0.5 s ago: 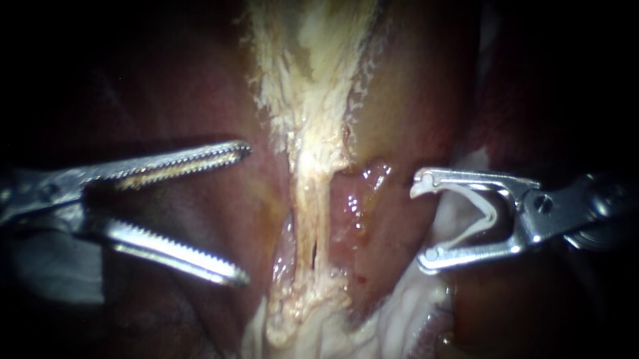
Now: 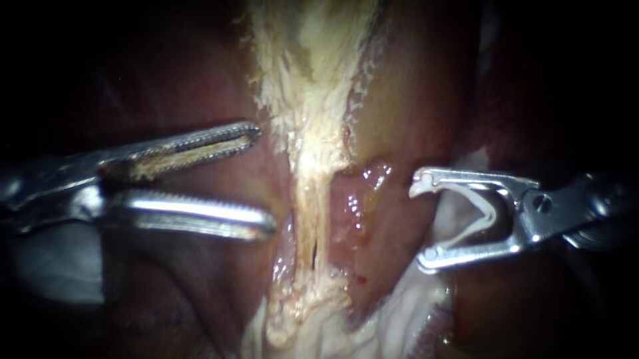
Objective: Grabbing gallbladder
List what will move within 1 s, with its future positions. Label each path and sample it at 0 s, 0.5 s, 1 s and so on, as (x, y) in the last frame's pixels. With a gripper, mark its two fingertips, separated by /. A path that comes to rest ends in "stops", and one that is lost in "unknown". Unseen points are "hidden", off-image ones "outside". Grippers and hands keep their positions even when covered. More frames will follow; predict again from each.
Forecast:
left forceps gripper: (258, 130)/(273, 227) (286, 107)/(313, 174) (310, 131)/(313, 141)

